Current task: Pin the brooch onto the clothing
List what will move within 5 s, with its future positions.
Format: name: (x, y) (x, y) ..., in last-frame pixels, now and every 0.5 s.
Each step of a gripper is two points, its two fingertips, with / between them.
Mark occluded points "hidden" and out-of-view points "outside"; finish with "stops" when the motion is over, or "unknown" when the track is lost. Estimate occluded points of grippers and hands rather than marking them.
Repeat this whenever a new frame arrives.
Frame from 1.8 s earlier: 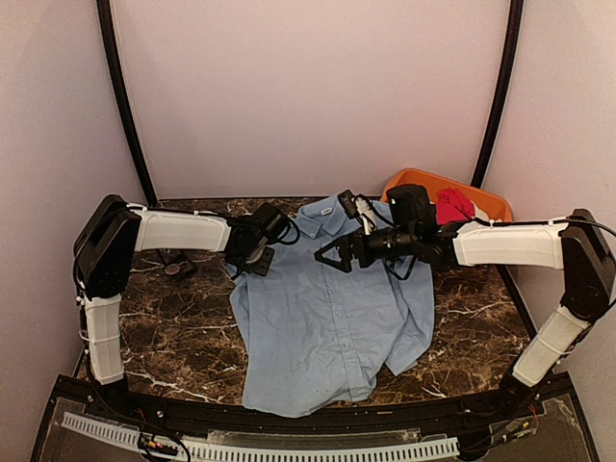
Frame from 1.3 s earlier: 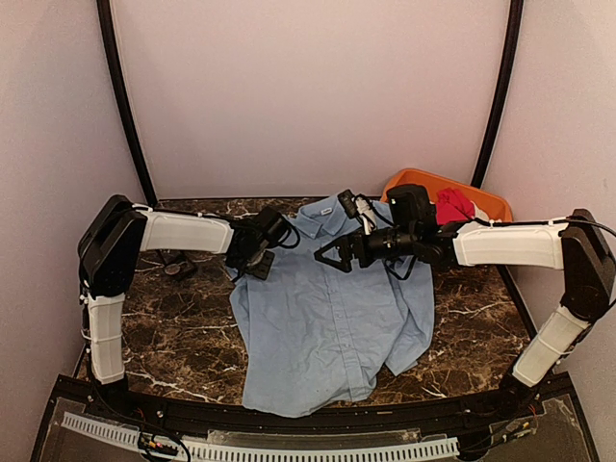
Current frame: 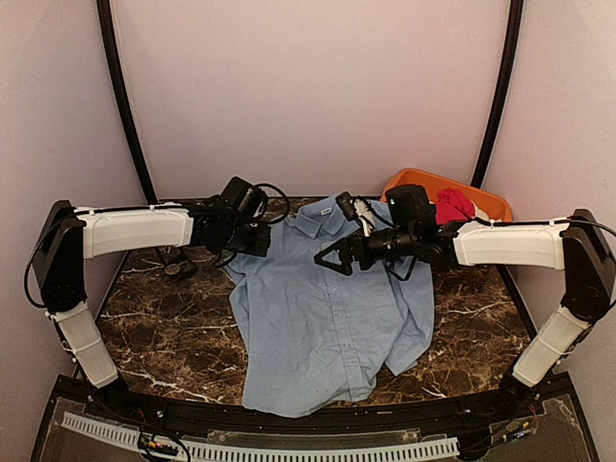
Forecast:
round brooch: hidden hidden (307, 266) (309, 272) (311, 276) (312, 279) (313, 281) (312, 283) (311, 278) (311, 269) (317, 245)
robot's left gripper: (251, 240)/(269, 243) (296, 251)/(305, 250) (315, 266)/(315, 257) (317, 270)/(314, 259) (322, 280)/(318, 268) (322, 281)/(318, 270) (324, 284)/(320, 273) (325, 286)/(321, 275) (325, 288)/(320, 272) (293, 245)/(289, 228) (272, 246)/(277, 254)
robot's right gripper: (316, 260)/(335, 248) (347, 247)/(361, 206) (356, 280)/(357, 226) (344, 282)/(340, 238) (329, 268)/(323, 247) (327, 271)/(320, 254) (323, 277)/(317, 266) (319, 278)/(316, 272) (319, 279)/(318, 277) (315, 264)/(315, 262) (324, 241)/(323, 241)

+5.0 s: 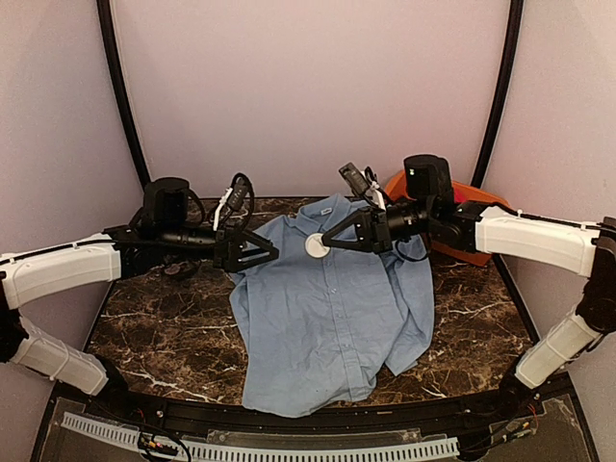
round brooch: (317, 245) (316, 237) (311, 243) (307, 246) (306, 246) (306, 248) (298, 245) (292, 243) stops
robot's left gripper: (272, 246)/(277, 254) (283, 252)/(288, 259) (294, 246)/(296, 249) (299, 251)/(300, 252) (300, 251)/(301, 252) (301, 256)/(301, 256) (293, 251)/(293, 251) (290, 250)/(291, 251) stops
robot's right gripper: (324, 241)/(323, 241) (322, 233)/(322, 233) (314, 243)/(314, 243) (312, 242)/(312, 242) (312, 242)/(312, 242) (310, 248)/(311, 247) (308, 243)/(310, 244) (305, 237)/(306, 240) (299, 241)/(302, 244) (296, 241)/(298, 243) (294, 240)/(295, 240)

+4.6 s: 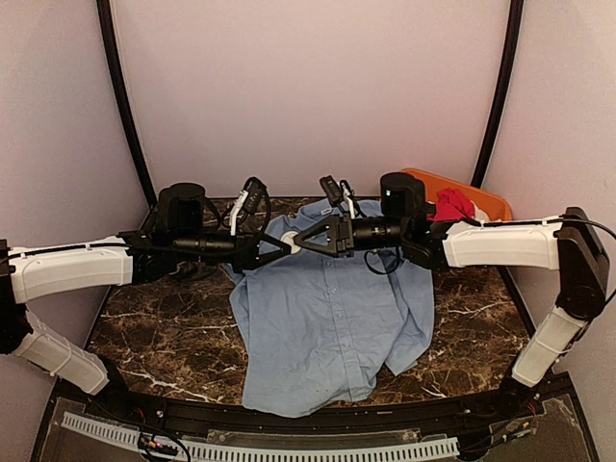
round brooch: (291, 243) (288, 240) (291, 243) (299, 247) (308, 252) (315, 259) (318, 257) (331, 260) (338, 262) stops
robot's left gripper: (289, 249)/(289, 250) (287, 247)/(288, 248) (288, 248)/(289, 249) (295, 254)/(295, 255) (304, 259)/(303, 259) (312, 268)/(312, 267) (309, 261)/(308, 260) (330, 262)/(329, 262) (335, 268)/(333, 268) stops
robot's right gripper: (295, 241)/(297, 243) (293, 240)/(294, 240) (289, 241)/(293, 241) (326, 234)/(326, 224) (344, 270)/(342, 233) (324, 274)/(321, 245) (336, 289)/(335, 236) (342, 289)/(337, 232) (346, 287)/(328, 242) (344, 280)/(329, 248) (340, 274)/(328, 251)

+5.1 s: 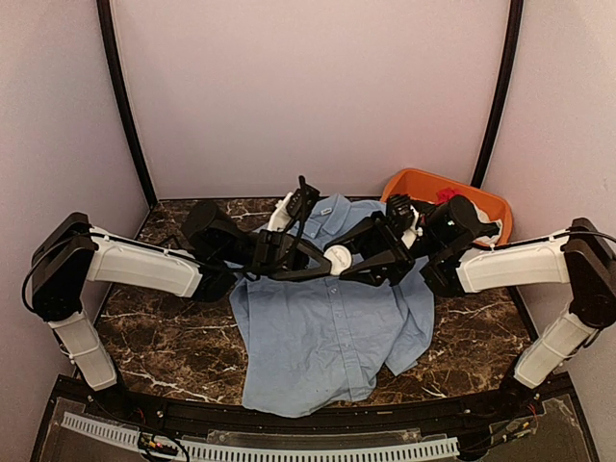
round brooch: (337, 260) (329, 243) (331, 235) (326, 262) (323, 272) (321, 270) (321, 270) (321, 270) (321, 269) (321, 269) (321, 261)
robot's left gripper: (337, 269)/(330, 268) (332, 260)/(321, 256) (289, 244)/(291, 242) (288, 246)/(296, 245) (308, 257)/(314, 256) (308, 253)/(316, 257) (313, 256)/(323, 262) (316, 259)/(324, 264) (318, 260)/(323, 263) (318, 263)/(319, 264) (313, 264)/(314, 265)
robot's right gripper: (340, 274)/(327, 251) (329, 258)/(321, 236) (327, 248)/(331, 226) (324, 281)/(328, 261) (320, 279)/(324, 258) (320, 277)/(325, 257) (319, 276)/(325, 256) (318, 277)/(324, 257) (316, 278)/(323, 258) (317, 278)/(324, 259) (317, 269)/(325, 249)

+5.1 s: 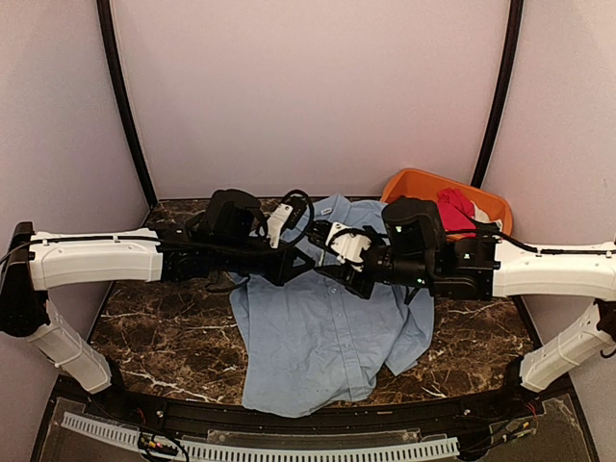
round brooch: (321, 260) (326, 266) hidden (298, 322) (298, 322) (298, 322) (298, 322) (298, 322) (298, 322) (300, 322) (304, 322)
robot's left gripper: (312, 264)/(314, 265) (265, 254)/(267, 255) (236, 257)/(238, 257) (239, 264)/(241, 264) (273, 297)/(275, 297) (260, 290)/(261, 290) (275, 296)/(282, 297) (300, 302)/(305, 303) (289, 319)/(295, 320) (289, 318)/(297, 320) (296, 318)/(303, 318)
robot's right gripper: (317, 268)/(325, 248) (323, 282)/(330, 264) (309, 325)/(313, 310) (302, 325)/(309, 298) (313, 287)/(321, 271) (297, 292)/(303, 289) (310, 316)/(317, 313) (326, 298)/(334, 294) stops

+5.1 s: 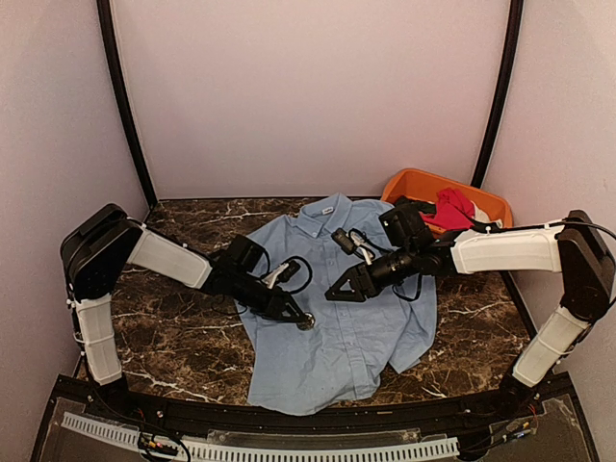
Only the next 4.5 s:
round brooch: (305, 321) (305, 322) (306, 322) (306, 322) (307, 322) (308, 323) (310, 324) (308, 324) (310, 297) (316, 290)
robot's left gripper: (296, 318)/(303, 318) (297, 320)/(304, 319) (296, 321)/(302, 321) (295, 320)/(300, 320) (297, 320)/(299, 320) (303, 324)/(304, 323) (303, 324)/(304, 324) (300, 324)/(302, 324) (285, 267)/(295, 268) (260, 262)/(274, 268)
robot's right gripper: (327, 297)/(334, 292) (311, 319)/(319, 317) (308, 324)/(316, 323) (308, 321)/(318, 320) (305, 316)/(315, 316) (313, 317)/(323, 317) (314, 323)/(319, 323) (314, 322)/(315, 322) (314, 299)/(314, 298) (323, 299)/(323, 297)

